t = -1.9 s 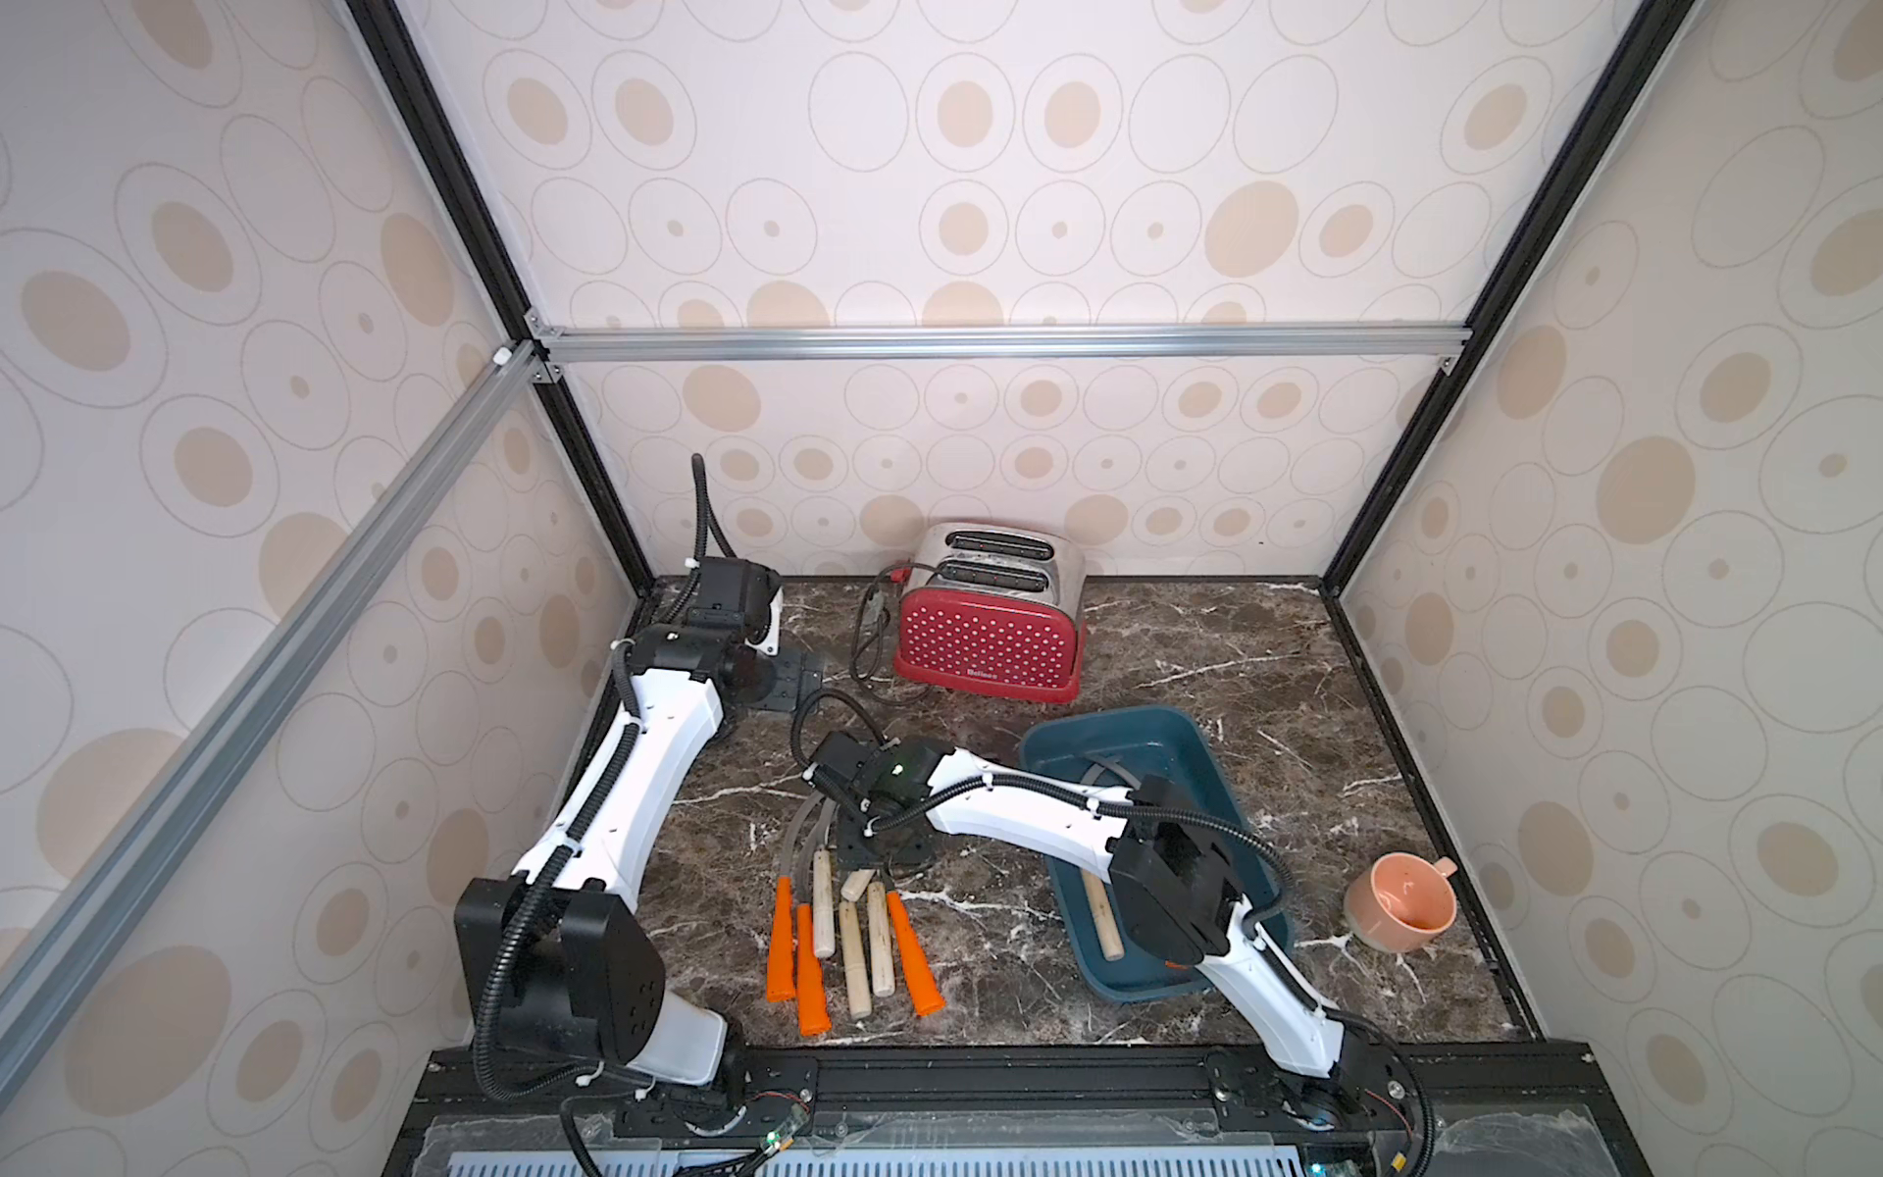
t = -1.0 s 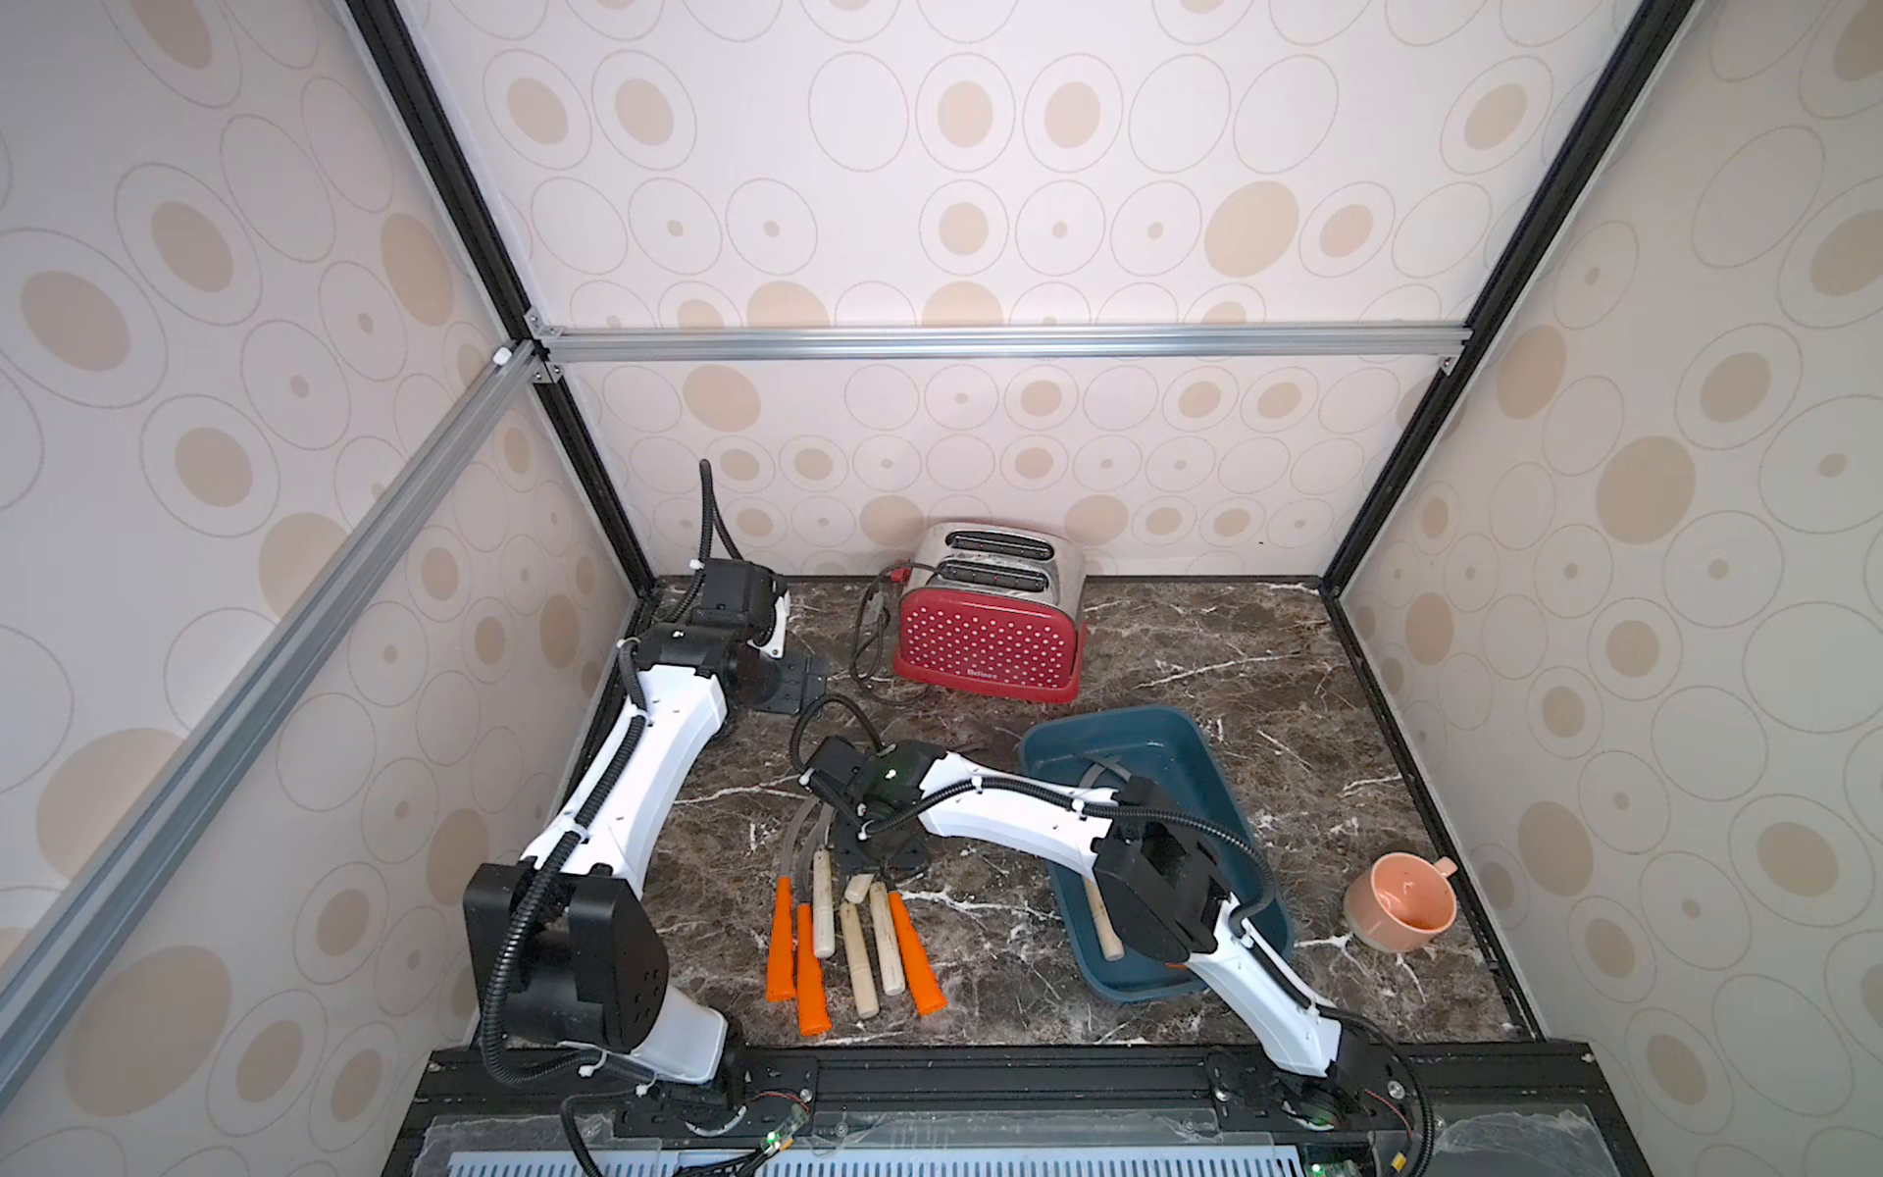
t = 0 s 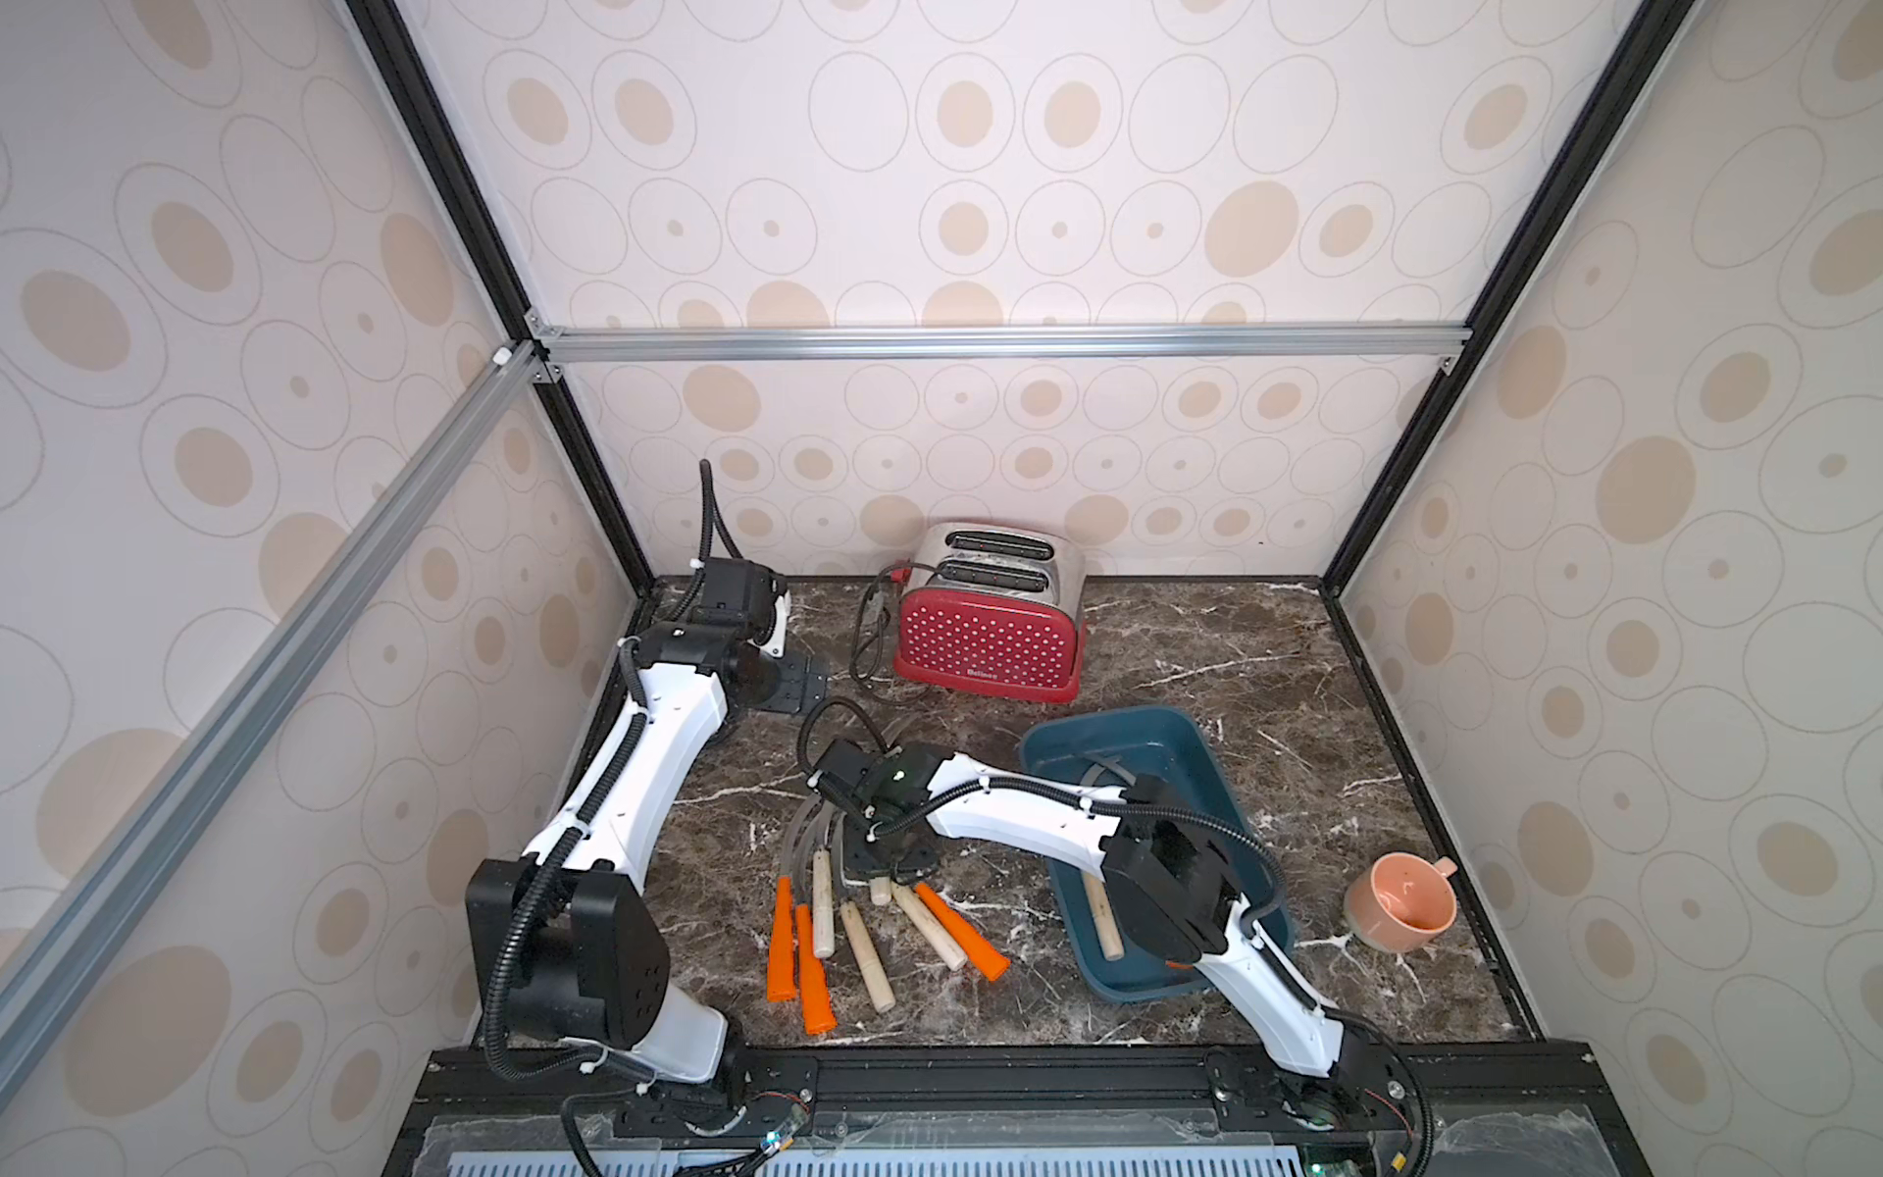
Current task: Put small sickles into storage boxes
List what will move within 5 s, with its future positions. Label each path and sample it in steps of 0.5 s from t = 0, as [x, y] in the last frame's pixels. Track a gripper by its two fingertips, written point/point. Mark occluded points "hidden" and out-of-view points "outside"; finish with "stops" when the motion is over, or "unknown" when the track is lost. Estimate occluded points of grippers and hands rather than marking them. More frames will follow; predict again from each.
wooden-handled sickle: [889, 830] [897, 824] [903, 822] [913, 816] [922, 806] [935, 792] [988, 791] [1040, 806] [1087, 827] [1122, 845] [1126, 860]
robot's left gripper: [747, 685]/[821, 689] [748, 681]/[823, 685] [749, 681]/[823, 684] [752, 673]/[826, 677] [756, 669]/[829, 674] [757, 658]/[831, 662] [754, 629]/[831, 637] [763, 638]/[837, 650] [775, 653]/[846, 669] stops
robot's right gripper: [869, 867]/[885, 866] [887, 867]/[903, 866] [892, 869]/[908, 865] [916, 867]/[931, 861] [925, 859]/[941, 852] [949, 852]/[964, 844] [991, 850]/[1007, 842] [1101, 867]/[1118, 863] [1130, 889]/[1148, 887] [1121, 890]/[1138, 889] [1121, 903]/[1138, 902]

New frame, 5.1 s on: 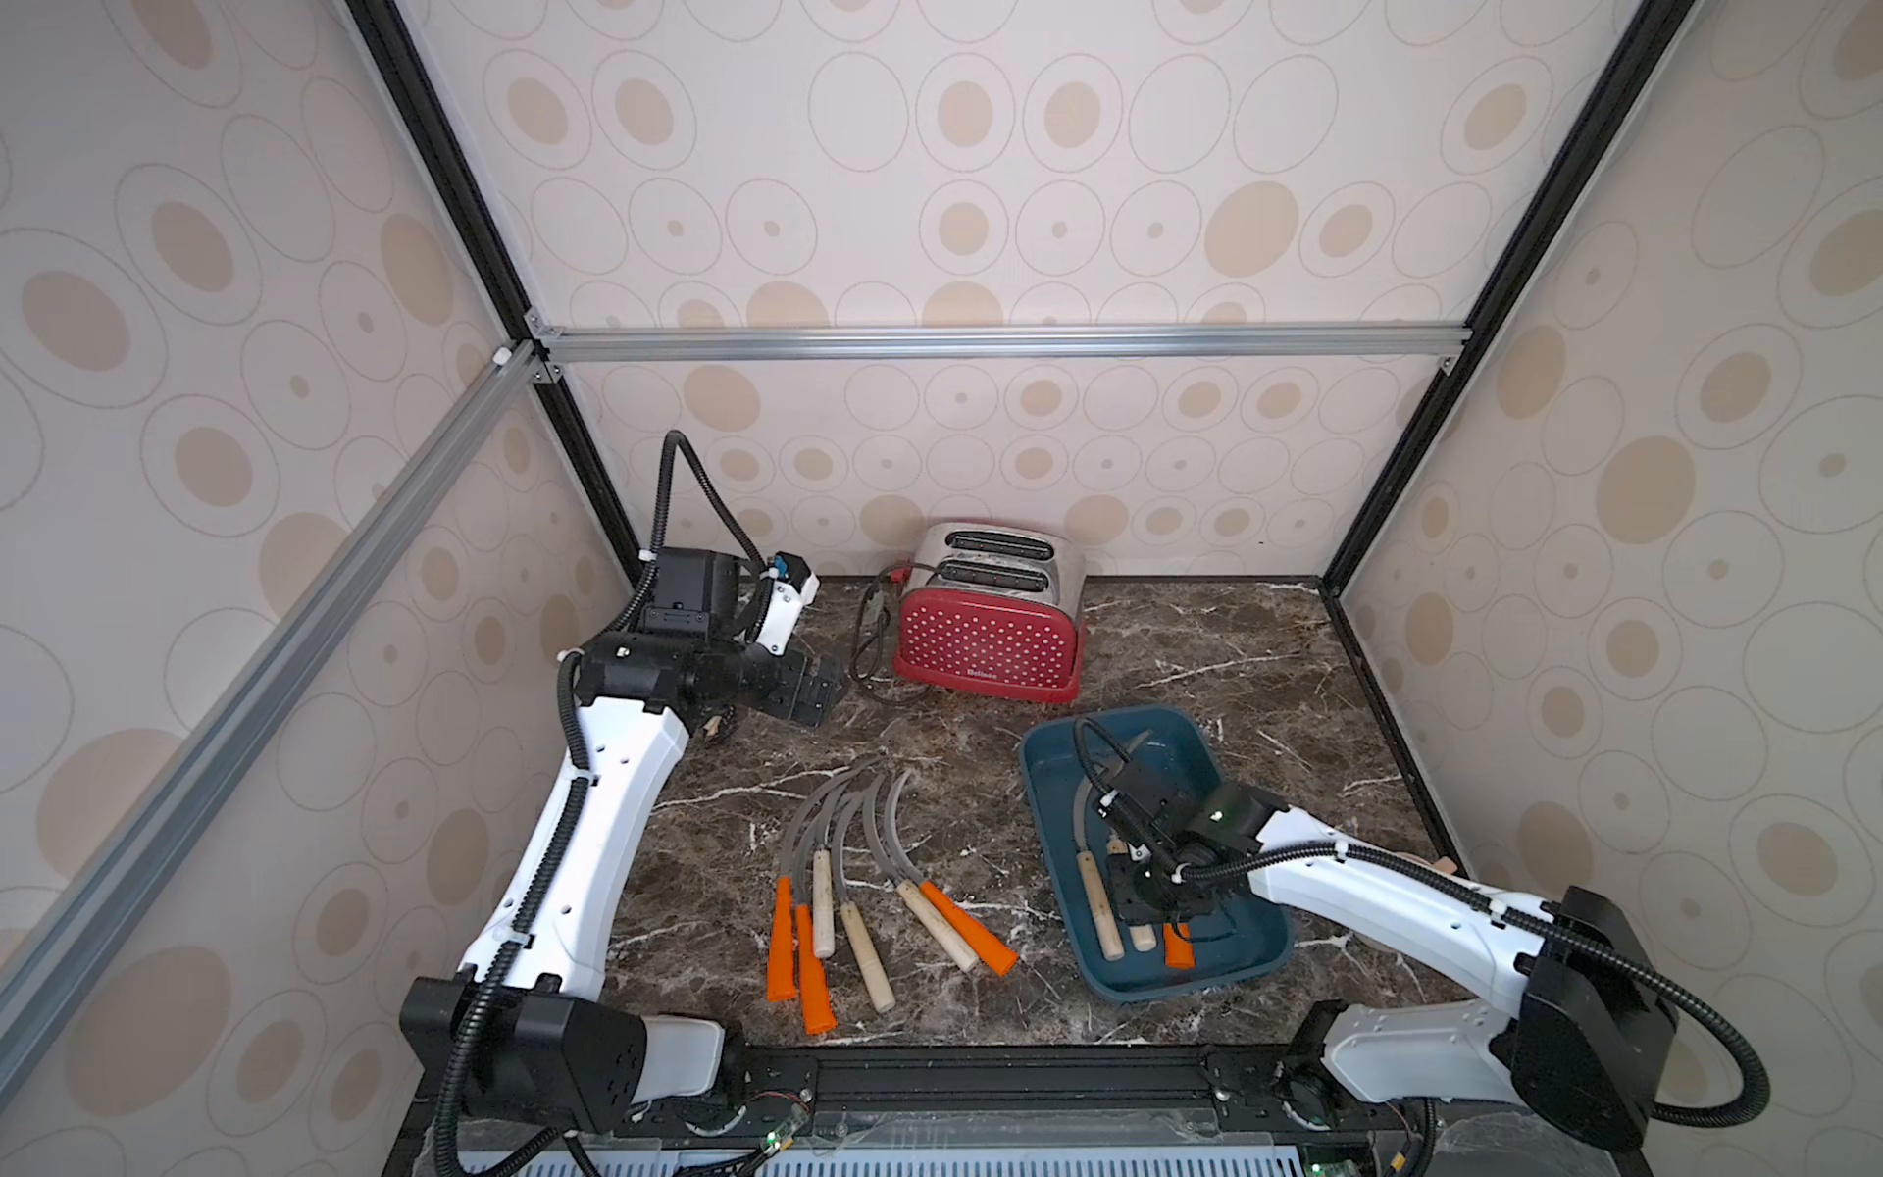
robot's left gripper: [778, 663]/[848, 685] [781, 669]/[850, 690] [783, 673]/[851, 694] [787, 673]/[855, 695] [792, 670]/[860, 693] [793, 662]/[861, 686] [788, 657]/[857, 681] [778, 658]/[849, 681] [749, 660]/[825, 669] [737, 660]/[814, 666] [715, 655]/[794, 657]
robot's right gripper: [1122, 905]/[1139, 904] [1118, 906]/[1134, 906] [1120, 908]/[1137, 907] [1121, 907]/[1145, 905] [1132, 874]/[1159, 872] [1101, 785]/[1135, 781] [1090, 714]/[1168, 703] [1022, 761]/[1073, 746] [961, 833]/[996, 814] [940, 899]/[970, 877] [926, 936]/[959, 909]

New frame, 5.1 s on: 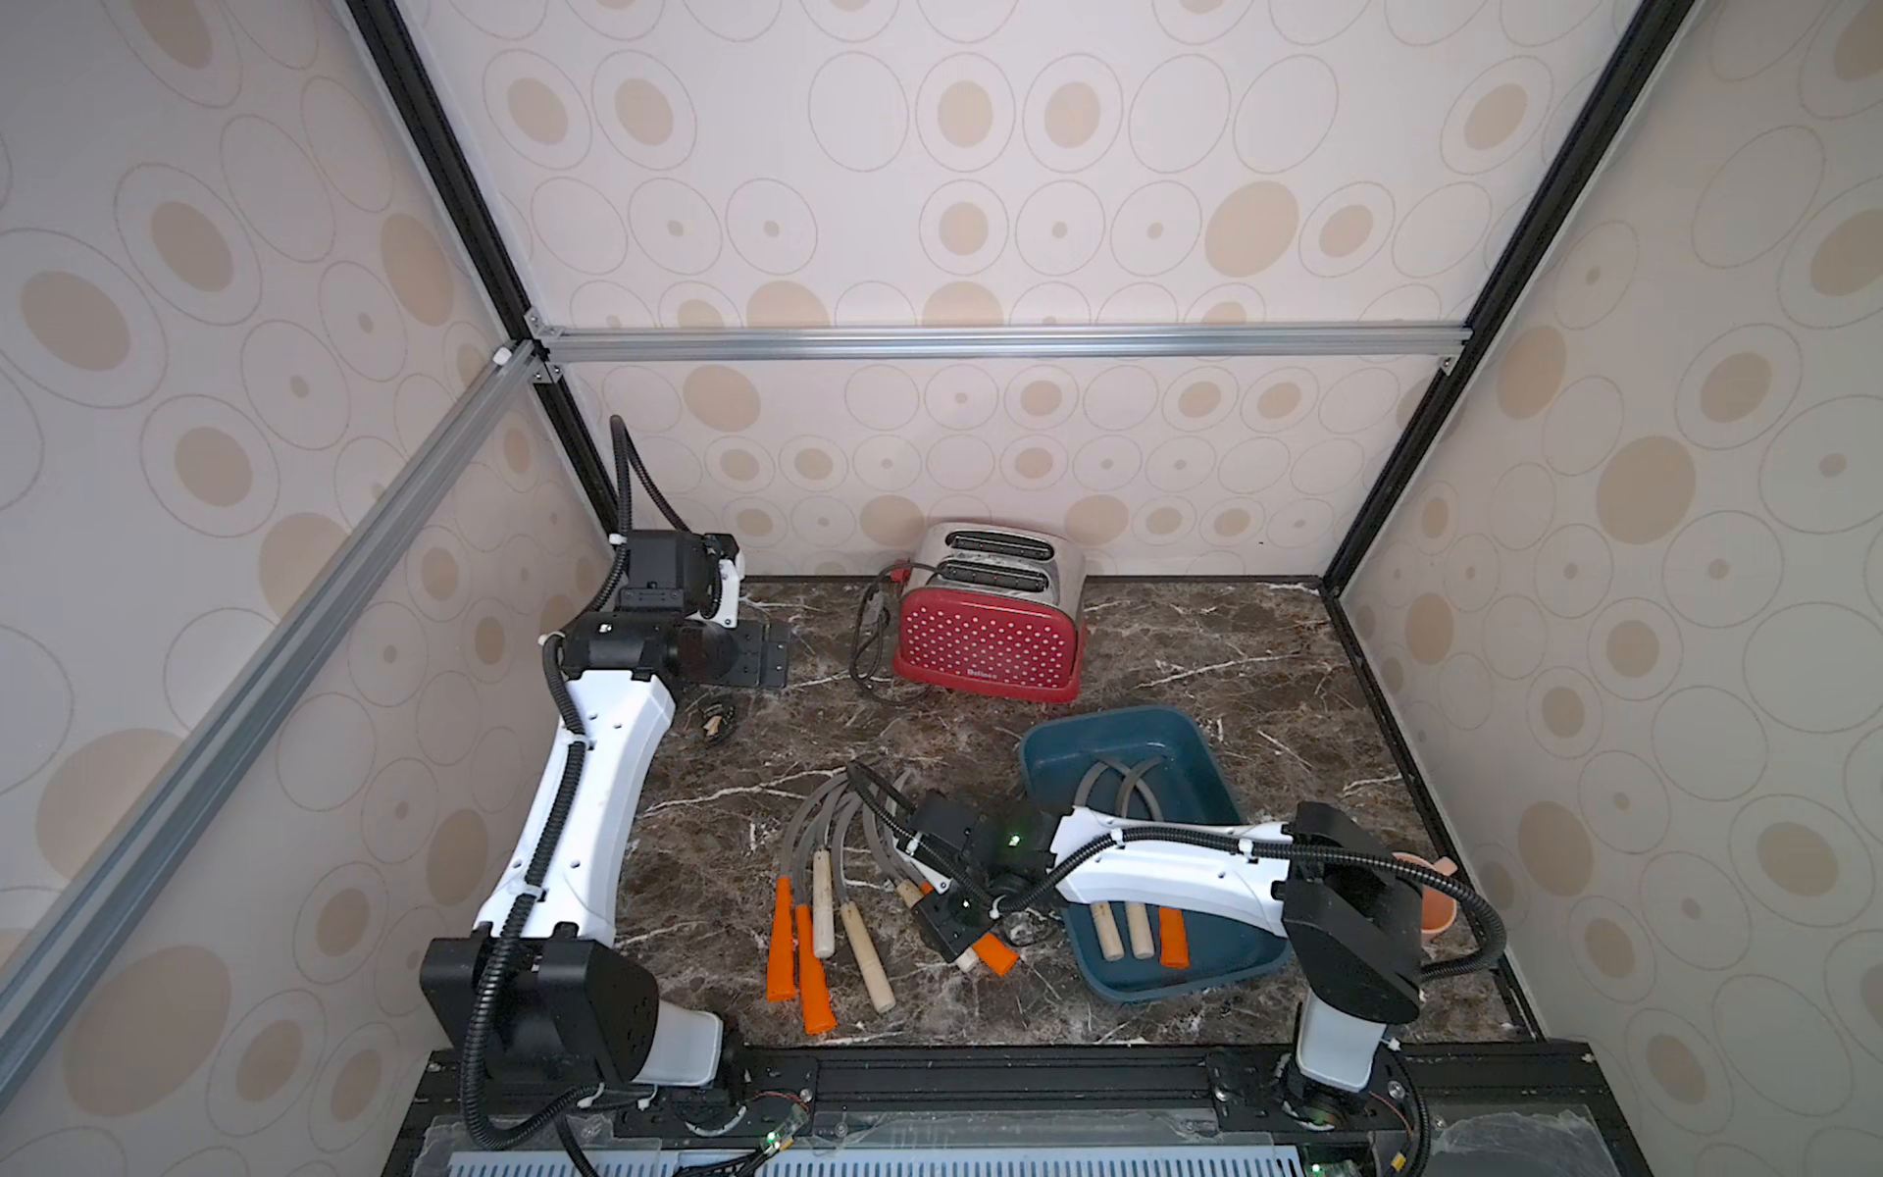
wooden-handled sickle: [909, 880] [909, 880] [909, 880] [909, 880] [909, 880] [902, 885] [901, 879] [903, 874] [912, 854] [956, 815] [1040, 831]
robot's right gripper: [926, 939]/[958, 912] [932, 949]/[956, 927] [931, 950]/[955, 928] [929, 950]/[952, 927] [928, 946]/[950, 924] [929, 947]/[948, 927] [932, 944]/[945, 931] [936, 936]/[948, 923] [936, 920]/[949, 907] [985, 867]/[999, 856] [1089, 870]/[1105, 863]

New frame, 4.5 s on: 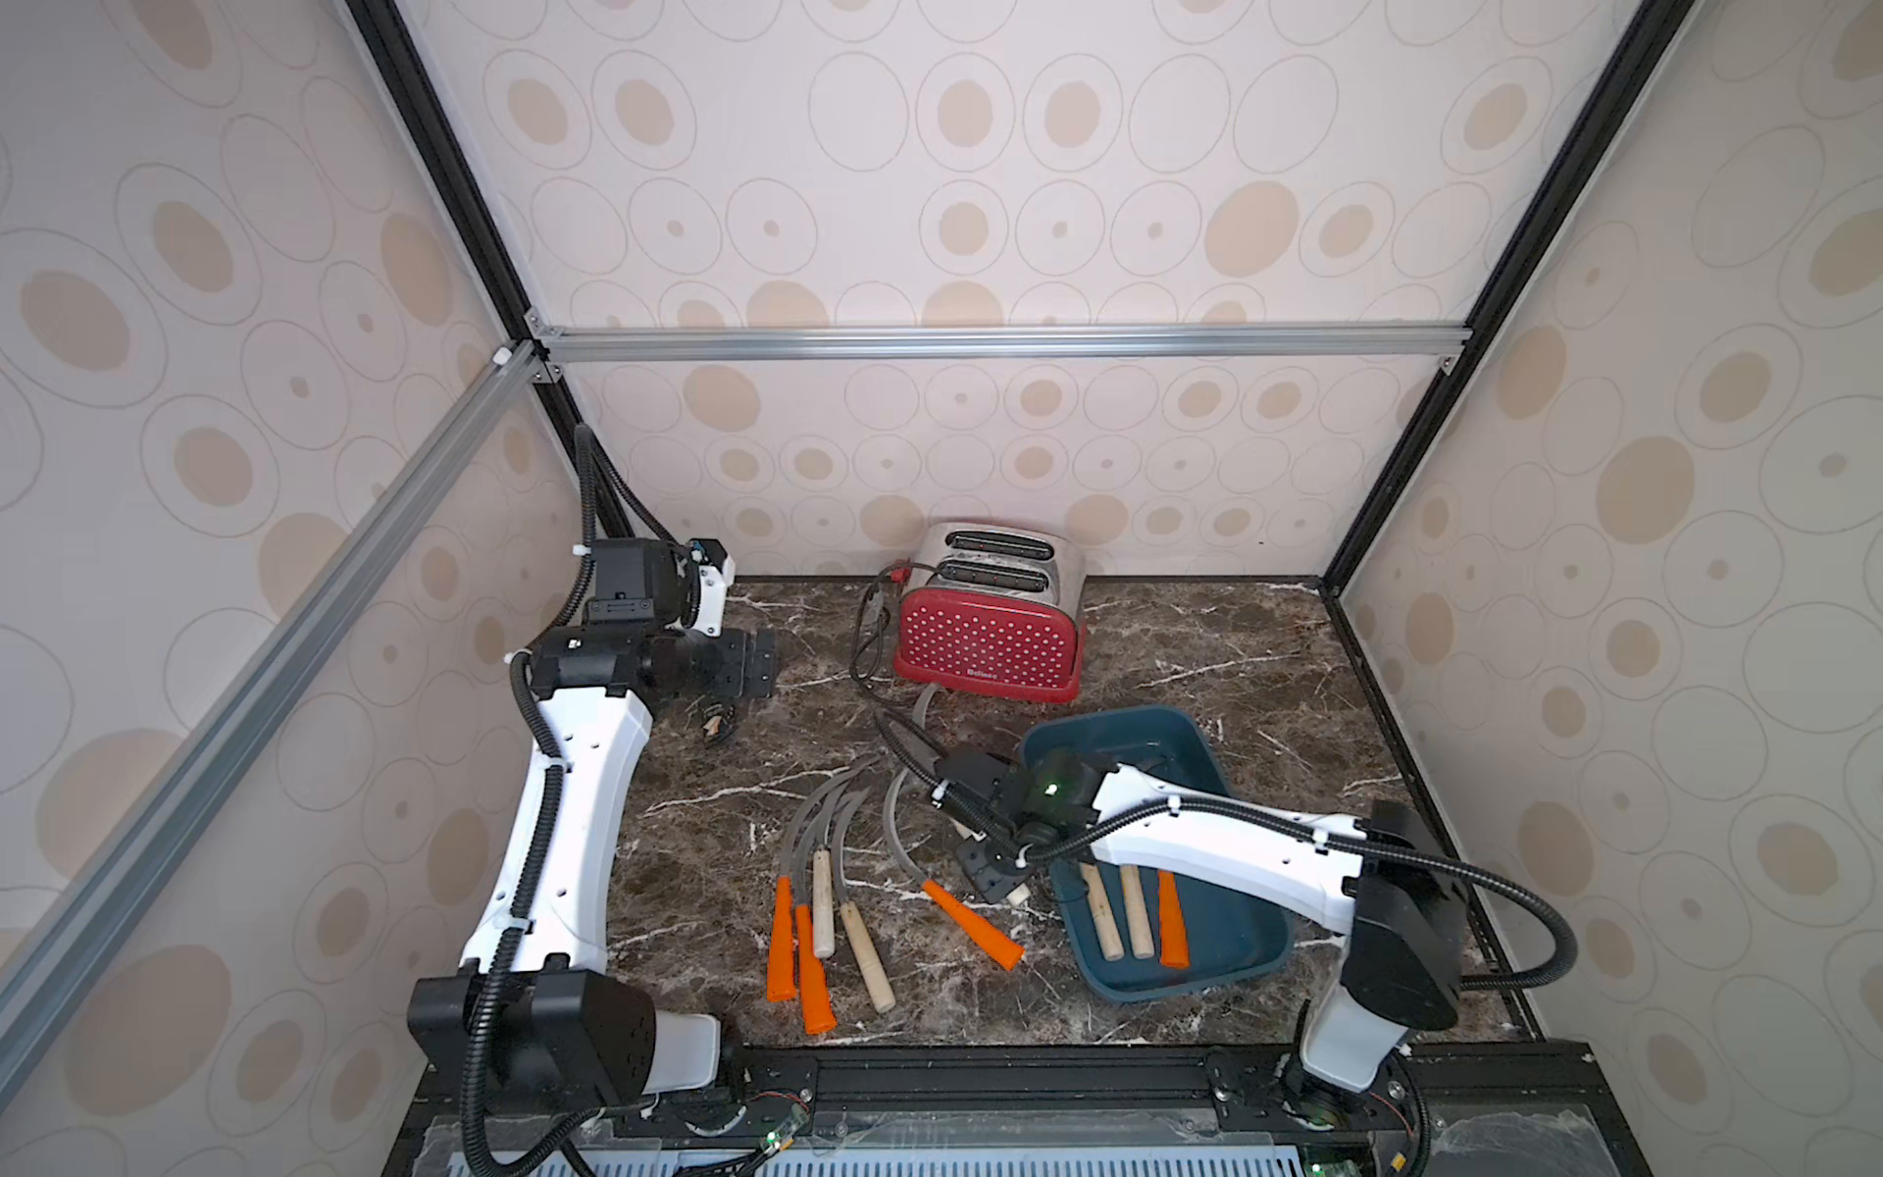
wooden-handled sickle: [956, 815] [1040, 831] [1124, 847] [1118, 868] stops
robot's right gripper: [985, 867]/[999, 856] [1089, 870]/[1105, 863] [1131, 907]/[1148, 903] [1120, 916]/[1136, 913] [1119, 922]/[1135, 919] [1113, 921]/[1139, 916] [1103, 883]/[1131, 877] [1010, 841]/[1038, 830] [970, 887]/[997, 870] [964, 927]/[991, 905] [973, 944]/[999, 920]

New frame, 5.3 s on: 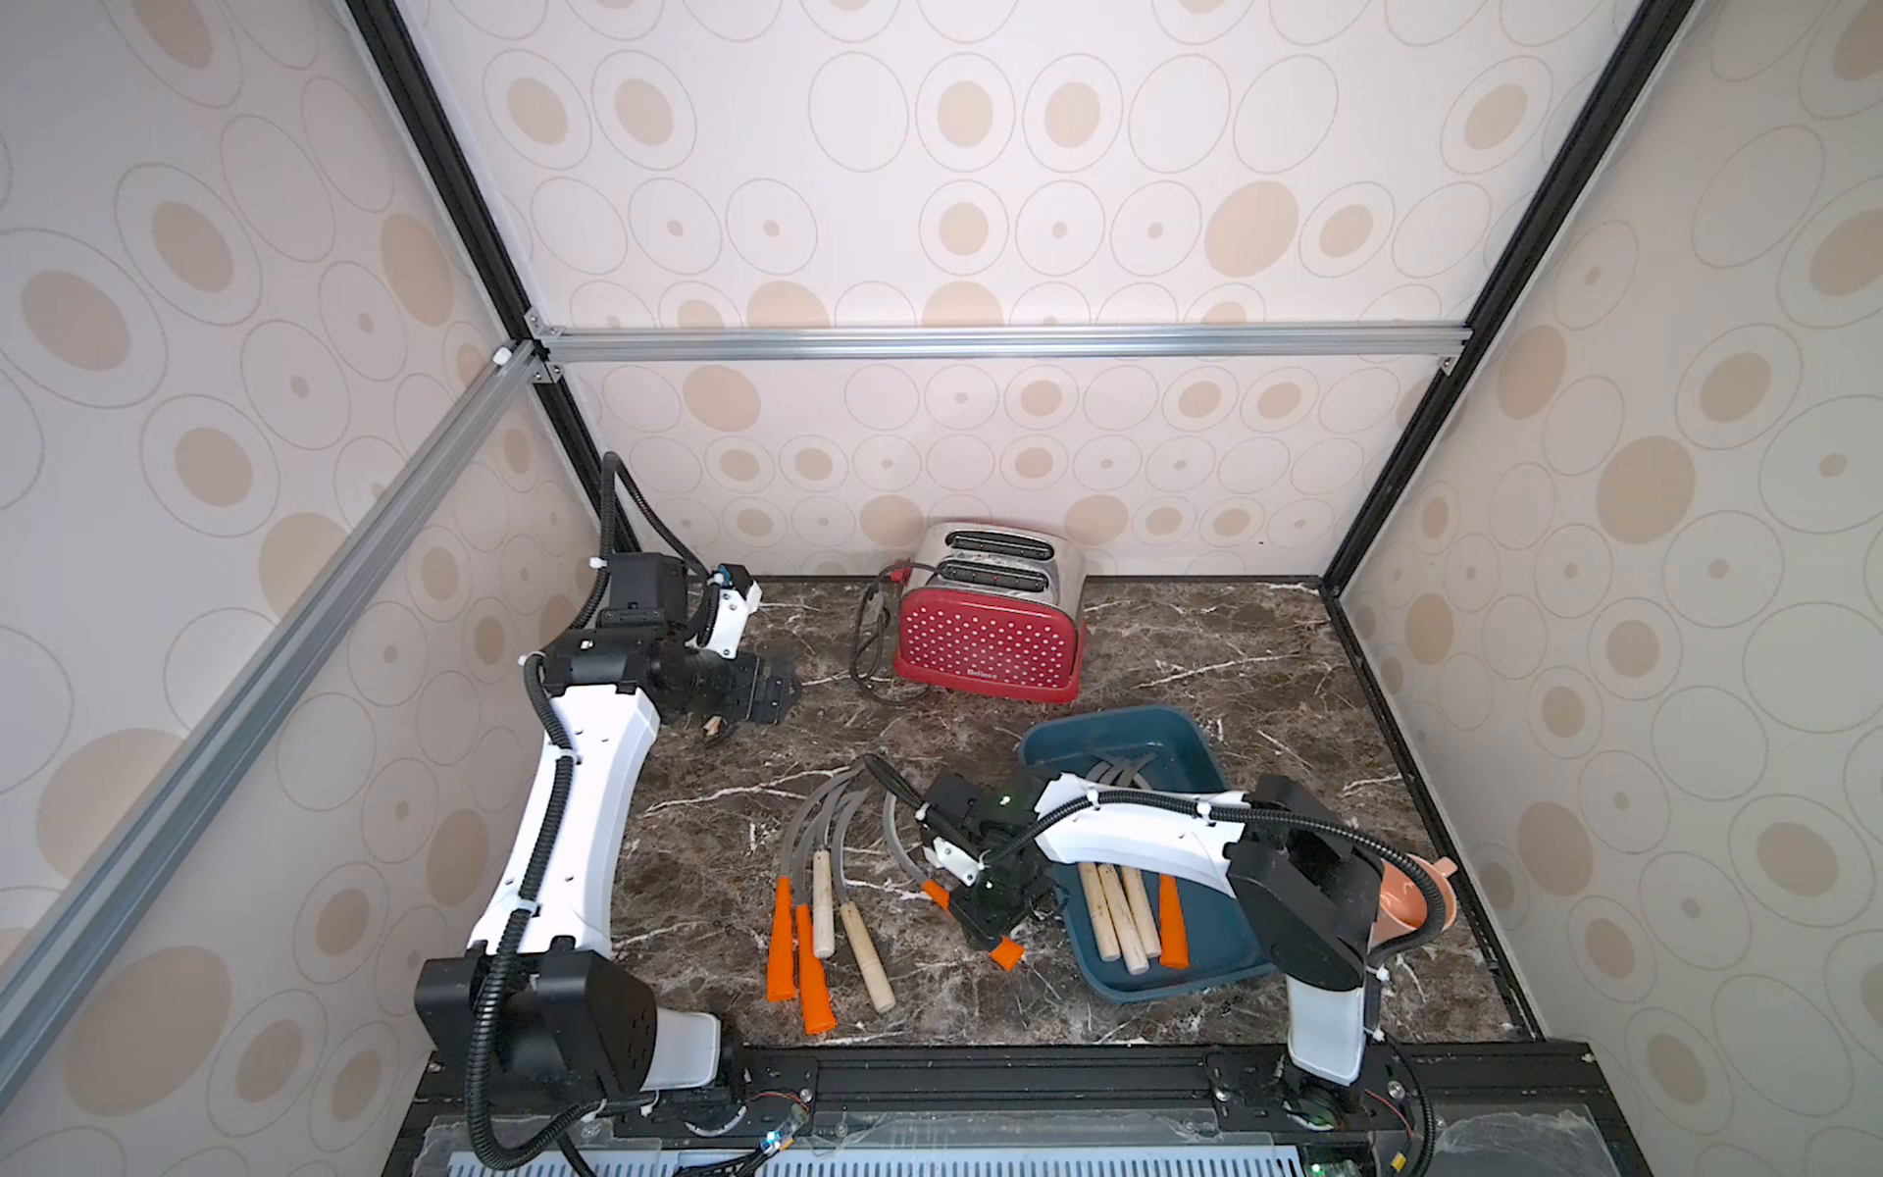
orange-handled sickle: [945, 886] [945, 886] [945, 886] [945, 885] [948, 879] [950, 861] [949, 843] [949, 814] [1037, 799] [1141, 822] [1158, 846]
robot's right gripper: [973, 945]/[999, 921] [976, 953]/[999, 930] [978, 952]/[998, 932] [981, 950]/[996, 934] [981, 948]/[996, 931] [986, 926]/[1000, 909] [976, 900]/[990, 883] [981, 883]/[996, 866] [1058, 857]/[1076, 842] [1155, 892]/[1176, 882] [1170, 909]/[1192, 903]

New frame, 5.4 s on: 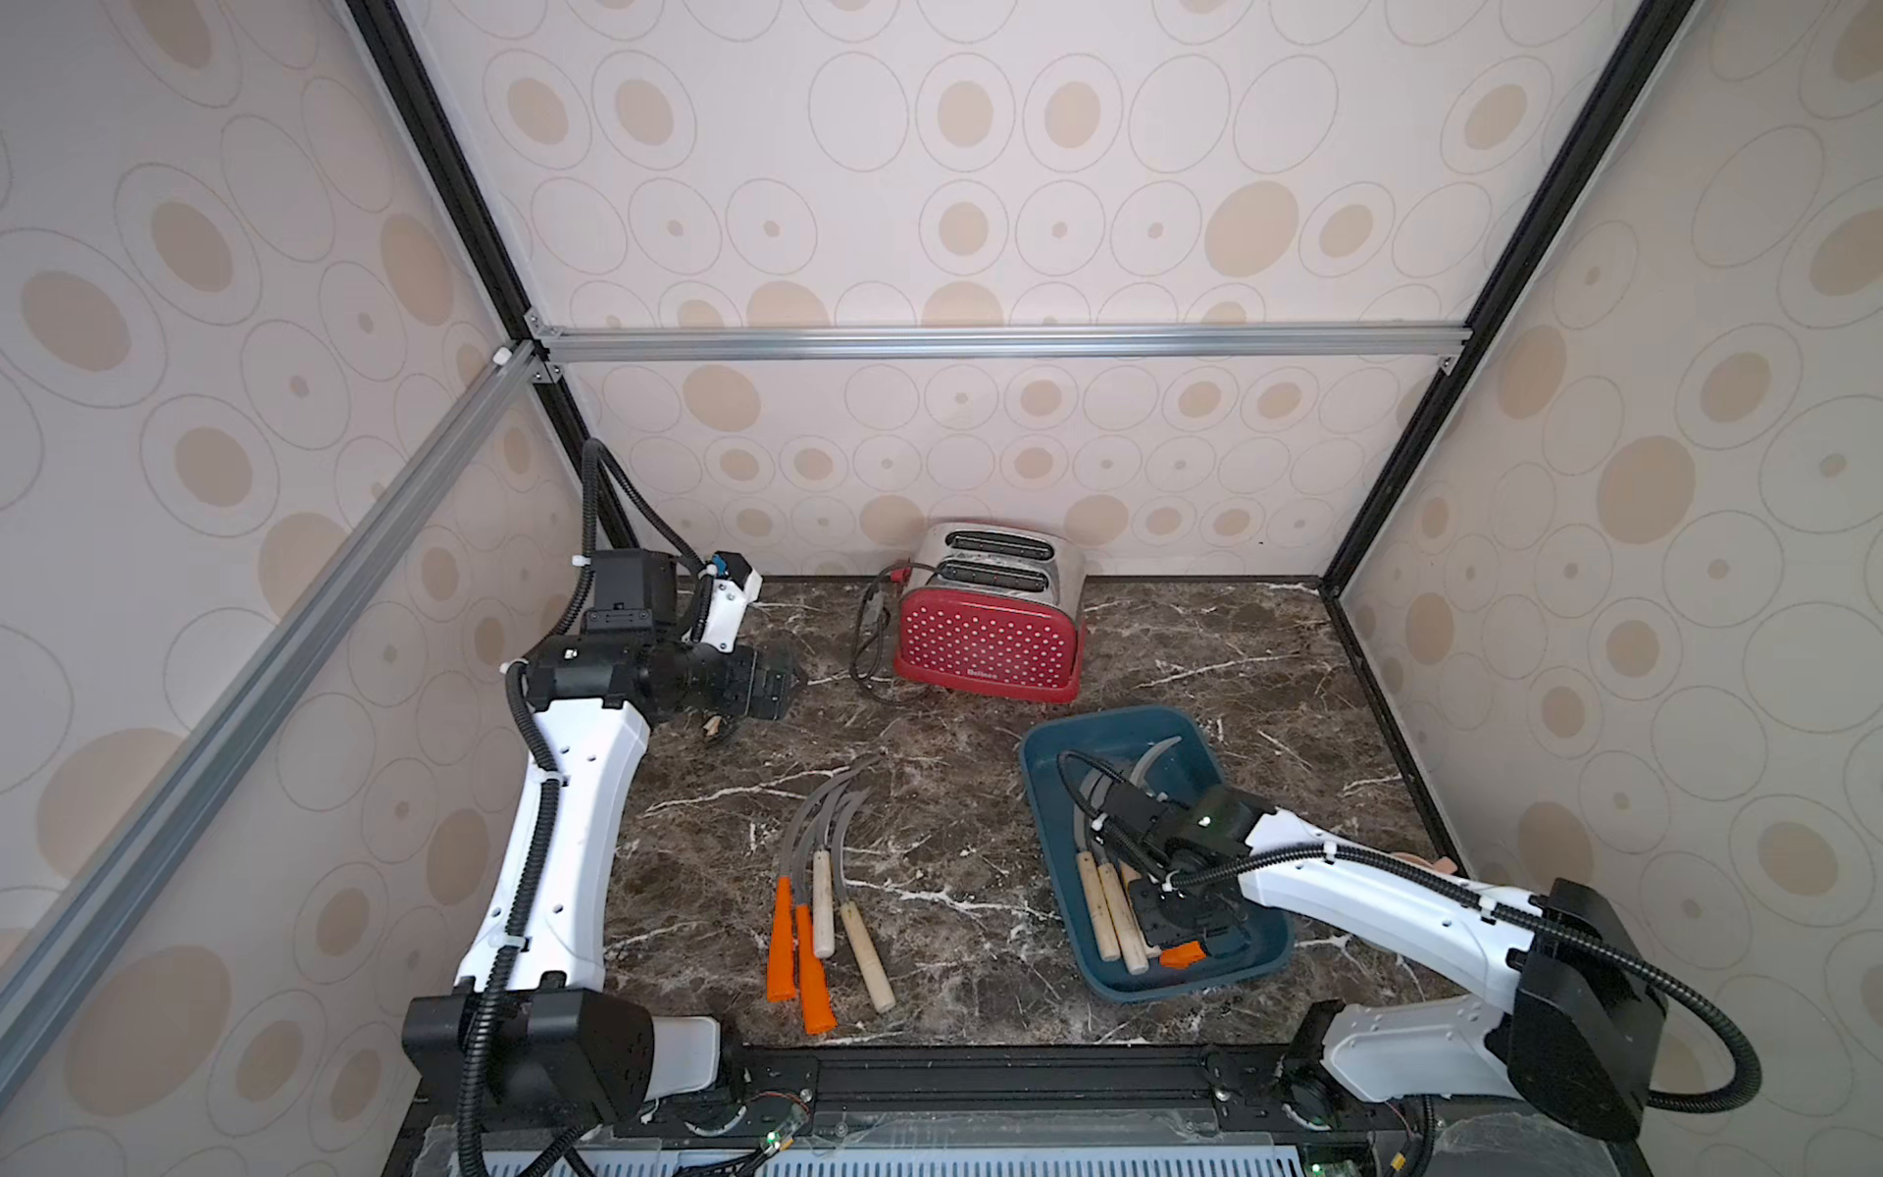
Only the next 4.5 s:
robot's left gripper: [732, 668]/[804, 679] [733, 672]/[805, 683] [734, 675]/[805, 686] [738, 676]/[808, 686] [724, 674]/[797, 683] [697, 685]/[775, 682] [689, 672]/[768, 666] [699, 664]/[777, 659] stops
robot's right gripper: [1165, 926]/[1186, 921] [1162, 931]/[1183, 925] [1162, 934]/[1185, 927] [1161, 923]/[1194, 913] [1089, 835]/[1120, 826] [936, 898]/[965, 883] [855, 942]/[885, 923] [851, 959]/[882, 937] stops

